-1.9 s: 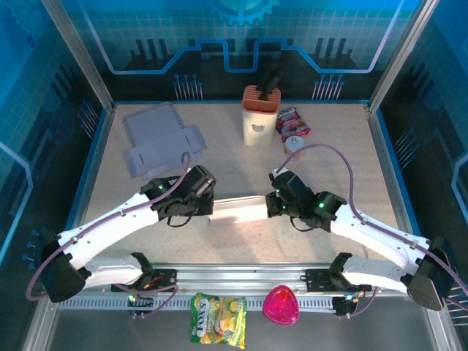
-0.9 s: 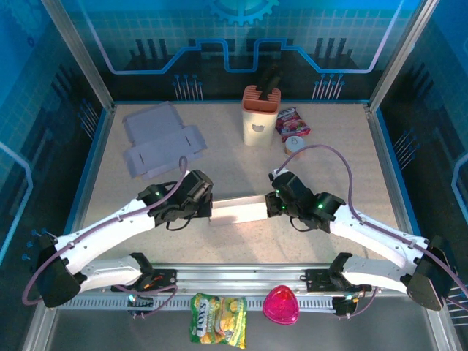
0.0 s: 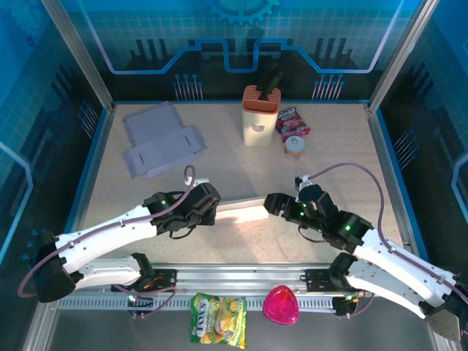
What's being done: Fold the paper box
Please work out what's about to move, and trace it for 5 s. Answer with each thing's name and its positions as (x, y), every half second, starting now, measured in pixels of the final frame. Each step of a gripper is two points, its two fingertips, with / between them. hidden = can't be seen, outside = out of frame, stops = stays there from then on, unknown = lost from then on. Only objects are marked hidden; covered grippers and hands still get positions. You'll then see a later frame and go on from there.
white paper box: (239, 211) (240, 211) (240, 210) (240, 210) (240, 210) (240, 210) (242, 209) (250, 208) (252, 197) (253, 197) (260, 193)
robot's left gripper: (208, 212)/(209, 212) (209, 212)/(209, 212) (209, 212)/(209, 212) (201, 210)/(213, 209) (202, 206)/(211, 204) (205, 208)/(210, 207) (209, 209)/(212, 208) (216, 209)/(218, 209) (228, 224)/(232, 225) (216, 210)/(229, 208) (233, 206)/(239, 204)
robot's right gripper: (267, 200)/(281, 205) (268, 193)/(274, 207) (268, 196)/(271, 207) (269, 198)/(271, 207) (269, 198)/(271, 206) (269, 198)/(271, 206) (270, 200)/(272, 207) (276, 199)/(278, 203) (293, 214)/(298, 220) (289, 208)/(303, 212) (277, 202)/(295, 201)

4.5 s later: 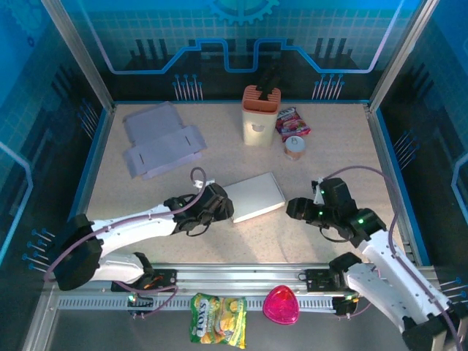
white paper box: (253, 197) (260, 193) (282, 192) (304, 192) stops
lavender paper box with white inside: (161, 142) (161, 142) (161, 142) (161, 142) (165, 147) (168, 153) (195, 174) (216, 190) (216, 190) (216, 189) (219, 182)
robot's left gripper: (216, 210)/(229, 207) (234, 206)/(240, 204) (273, 195)/(276, 194) (253, 182)/(261, 180) (169, 160)/(172, 156) (178, 178)/(180, 177) (220, 216)/(222, 215) (196, 195)/(201, 191) (187, 193)/(192, 190) (188, 193)/(192, 190) (187, 189)/(193, 186)
robot's right gripper: (289, 208)/(303, 212) (277, 202)/(295, 201) (286, 199)/(304, 198) (287, 200)/(305, 198) (277, 203)/(294, 200) (272, 204)/(289, 202) (262, 210)/(277, 212) (253, 204)/(264, 213) (254, 201)/(262, 212) (252, 199)/(256, 206) (255, 200)/(255, 201)

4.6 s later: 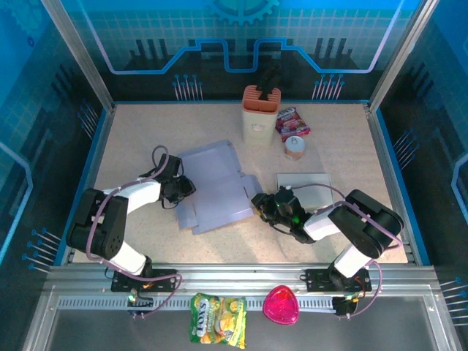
lavender paper box with white inside: (216, 189) (220, 181) (224, 173) (229, 173) (230, 172) (230, 164) (230, 162) (229, 162) (229, 163) (238, 166) (245, 176)
robot's left gripper: (188, 193)/(192, 190) (194, 185)/(202, 183) (210, 212)/(222, 222) (213, 202)/(225, 214) (213, 200)/(213, 200) (216, 196)/(216, 196) (217, 193)/(218, 193) (218, 193)/(218, 194) (209, 187)/(221, 196) (196, 195)/(214, 205) (174, 188)/(201, 201)
robot's right gripper: (252, 199)/(255, 205) (255, 199)/(255, 199) (258, 183)/(259, 184) (267, 183)/(267, 183) (269, 179)/(269, 179) (282, 169)/(287, 180) (248, 169)/(258, 179) (243, 167)/(246, 172) (245, 169)/(246, 170) (250, 163)/(250, 163) (261, 164)/(261, 164)

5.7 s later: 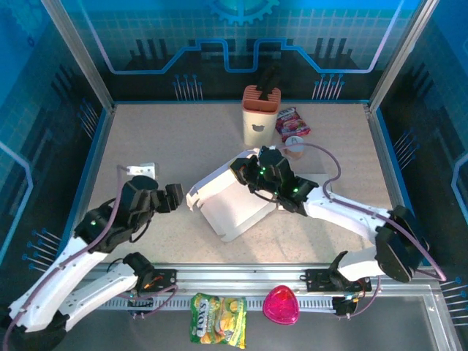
lavender paper box with white inside: (233, 195) (234, 199) (234, 201) (235, 199) (238, 197) (240, 196) (242, 194) (244, 193) (244, 196) (243, 200) (241, 201)
robot's left gripper: (154, 189)/(177, 187) (170, 205)/(179, 204) (172, 208)/(179, 207) (178, 209)/(185, 208) (193, 209)/(201, 210) (196, 207)/(203, 208) (200, 206)/(205, 208) (205, 201)/(210, 203) (205, 199)/(211, 201) (205, 198)/(210, 199) (204, 196)/(209, 196)

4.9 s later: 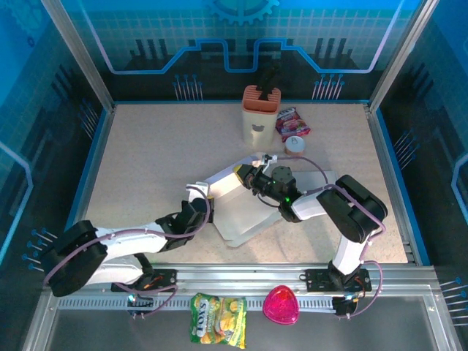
lavender paper box with white inside: (241, 201) (240, 201) (240, 201) (240, 200) (239, 200) (235, 199) (230, 198) (234, 202) stops
robot's left gripper: (204, 196)/(209, 197) (206, 194)/(207, 194) (206, 192)/(206, 192) (207, 191)/(209, 191) (207, 190)/(207, 190) (201, 189)/(202, 189) (196, 186)/(196, 186) (201, 188)/(201, 188) (202, 186)/(203, 186) stops
robot's right gripper: (235, 169)/(235, 170) (235, 168)/(235, 168) (236, 168)/(236, 168) (238, 168)/(238, 168) (239, 168)/(239, 168) (250, 160)/(254, 170) (268, 159)/(274, 166) (275, 163)/(283, 167) (277, 161)/(280, 162) (270, 168)/(272, 168) (264, 177)/(266, 177)

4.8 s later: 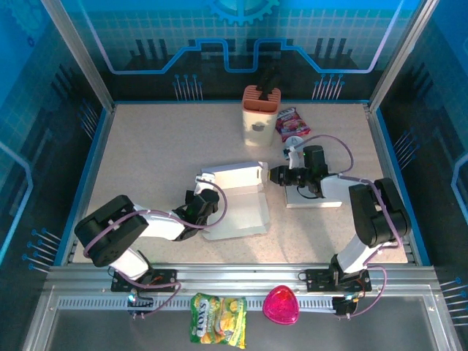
lavender paper box with white inside: (234, 201) (232, 201) (232, 202) (231, 201) (230, 200) (229, 199) (229, 197) (230, 192) (231, 188) stops
robot's left gripper: (204, 184)/(204, 184) (204, 184)/(204, 184) (204, 183)/(204, 183) (204, 183)/(205, 183) (205, 183)/(205, 183) (204, 182)/(205, 182) (204, 176)/(204, 176) (204, 172)/(205, 173) stops
robot's right gripper: (268, 174)/(270, 174) (262, 179)/(264, 178) (264, 182)/(267, 181) (263, 186)/(268, 184) (260, 187)/(265, 185) (260, 188)/(267, 185) (262, 184)/(269, 181) (265, 178)/(271, 176) (274, 161)/(280, 161) (263, 167)/(268, 166) (257, 166)/(263, 164)

